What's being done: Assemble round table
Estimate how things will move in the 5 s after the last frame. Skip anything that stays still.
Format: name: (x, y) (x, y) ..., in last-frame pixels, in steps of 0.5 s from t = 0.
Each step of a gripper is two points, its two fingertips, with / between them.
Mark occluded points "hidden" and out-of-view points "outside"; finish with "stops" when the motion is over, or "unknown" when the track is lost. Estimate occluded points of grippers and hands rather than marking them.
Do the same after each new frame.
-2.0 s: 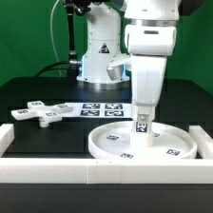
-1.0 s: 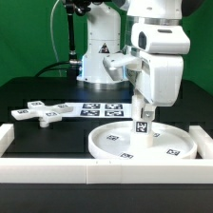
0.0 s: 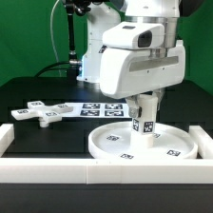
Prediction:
gripper: (138, 116)/(151, 112) (134, 115)/(154, 113) (132, 114)/(155, 115) (133, 113)/(154, 115) (134, 113)/(155, 116) (133, 90)/(167, 91) (130, 86)/(162, 86) (103, 96)/(135, 95) (99, 97)/(131, 96) (69, 95)/(100, 96) (64, 95)/(95, 96)

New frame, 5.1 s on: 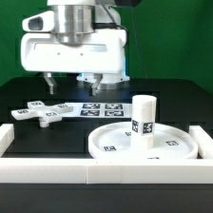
gripper: (56, 94)/(87, 96) (44, 94)/(75, 96) (25, 102)/(56, 103) (26, 104)/(56, 106) (27, 106)/(57, 107) (28, 106)/(57, 108) (28, 106)/(57, 108) (28, 106)/(57, 108) (25, 107)/(54, 109) (26, 108)/(55, 110) (27, 111)/(55, 113)

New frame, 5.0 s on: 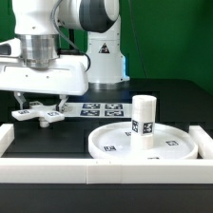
white cross-shaped table base: (43, 113) (42, 112) (56, 108) (84, 95) (105, 85) (118, 81) (130, 77) (139, 80) (143, 82) stops
gripper: (27, 111)/(55, 113) (32, 112)/(51, 113) (43, 109)/(63, 110) (84, 91)/(105, 92) (88, 87)/(111, 86) (109, 74)/(134, 74) (122, 74)/(147, 74) (127, 80)/(153, 80) (130, 81)/(156, 81) (132, 81)/(158, 81) (130, 82)/(155, 82)

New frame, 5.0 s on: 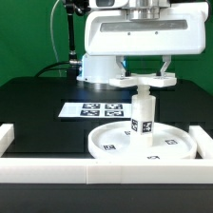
white cross-shaped table base: (143, 82) (142, 89) (143, 92) (143, 91) (144, 91) (145, 92) (146, 92) (144, 92) stops
gripper: (130, 82)/(155, 82) (129, 89)/(154, 89) (130, 91)/(156, 91) (130, 90)/(156, 90) (132, 91)/(156, 91) (137, 91)/(153, 92) (142, 90)/(149, 93) (146, 90)/(143, 94) (151, 88)/(142, 94) (153, 73)/(147, 76) (144, 78)/(154, 78)

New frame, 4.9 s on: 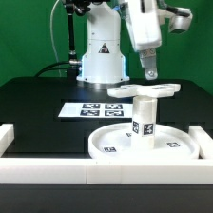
gripper: (146, 77)/(153, 78) (140, 78)/(161, 77) (129, 79)/(165, 75) (127, 80)/(165, 74) (134, 79)/(165, 74) (143, 80)/(160, 76) (142, 81)/(152, 77) (137, 87)/(149, 82) (139, 91)/(150, 86) (138, 97)/(150, 91) (139, 96)/(148, 92)

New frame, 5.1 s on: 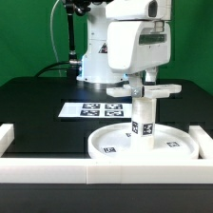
gripper: (139, 96)/(148, 92) (135, 96)/(153, 93) (133, 95)/(158, 94) (133, 95)/(159, 95) (136, 95)/(156, 96) (141, 95)/(151, 97) (146, 95)/(145, 98) (146, 94)/(145, 99) (148, 82)/(150, 86) (144, 82)/(161, 84) (142, 82)/(172, 81)

